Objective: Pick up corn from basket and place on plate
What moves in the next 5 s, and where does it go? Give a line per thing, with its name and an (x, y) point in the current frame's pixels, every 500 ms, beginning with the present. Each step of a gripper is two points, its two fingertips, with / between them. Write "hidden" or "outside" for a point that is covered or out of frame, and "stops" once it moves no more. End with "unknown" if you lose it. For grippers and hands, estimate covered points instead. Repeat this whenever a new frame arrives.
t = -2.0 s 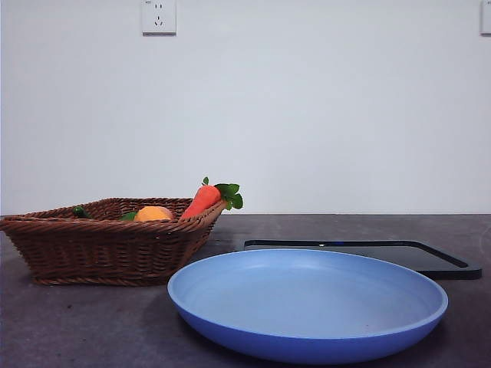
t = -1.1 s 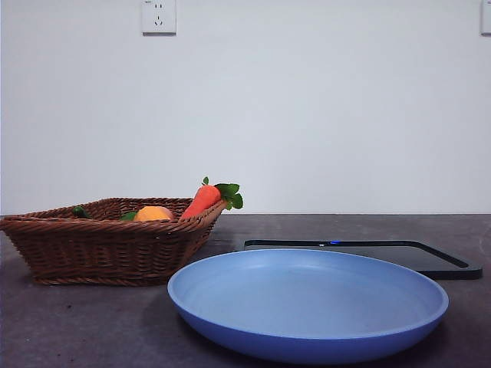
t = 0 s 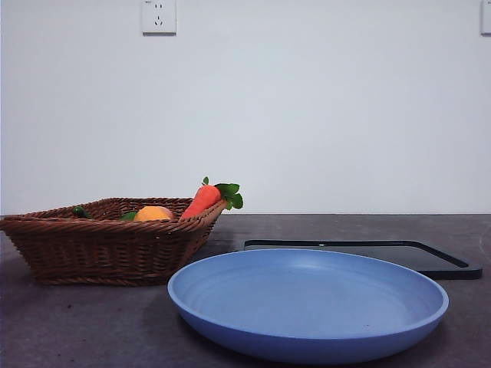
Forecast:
blue plate: (308, 304) (308, 304) (308, 304) (308, 304) (308, 304) (306, 304) (310, 307) (366, 168) (395, 96) (386, 83) (385, 84)
left gripper: outside outside outside outside outside outside outside (25, 90)/(81, 41) (93, 173)/(154, 159) (119, 229)/(175, 223) (120, 239)/(166, 233)
right gripper: outside outside outside (438, 113)/(474, 145) (391, 221)/(430, 239) (391, 273)/(405, 275) (394, 274)/(405, 275) (433, 126)/(443, 127) (476, 54)/(485, 57) (468, 45)/(478, 48) (467, 44)/(476, 47)

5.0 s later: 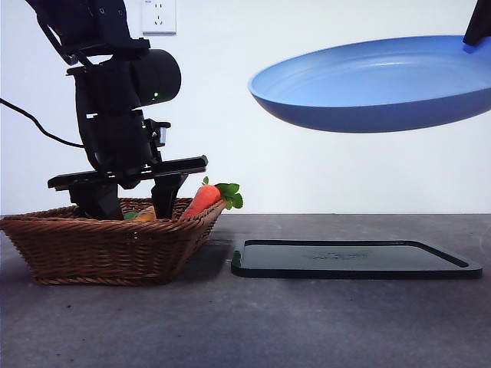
blue plate: (385, 84) (367, 123) (274, 159) (267, 165) (269, 161) (268, 160) (270, 160) (305, 174) (326, 213) (337, 242) (339, 243)
orange-yellow corn cob: (147, 223) (124, 104) (197, 44) (229, 138) (220, 140) (219, 138) (220, 137) (260, 157) (289, 201) (300, 228) (302, 228)
left gripper: (120, 239)/(166, 233) (104, 124)/(147, 117) (176, 77)/(221, 52) (196, 155)/(248, 156) (193, 159)/(249, 163) (192, 157)/(249, 160) (201, 97)/(252, 83) outside outside outside outside
right gripper: (466, 44)/(476, 47) (441, 84)/(450, 86) (356, 142)/(365, 146) (350, 139)/(359, 142) (351, 140)/(361, 143) (351, 140)/(361, 143) (354, 140)/(363, 143) (380, 156)/(388, 159) (393, 200)/(401, 202) (399, 231)/(413, 238) (399, 232)/(421, 245)

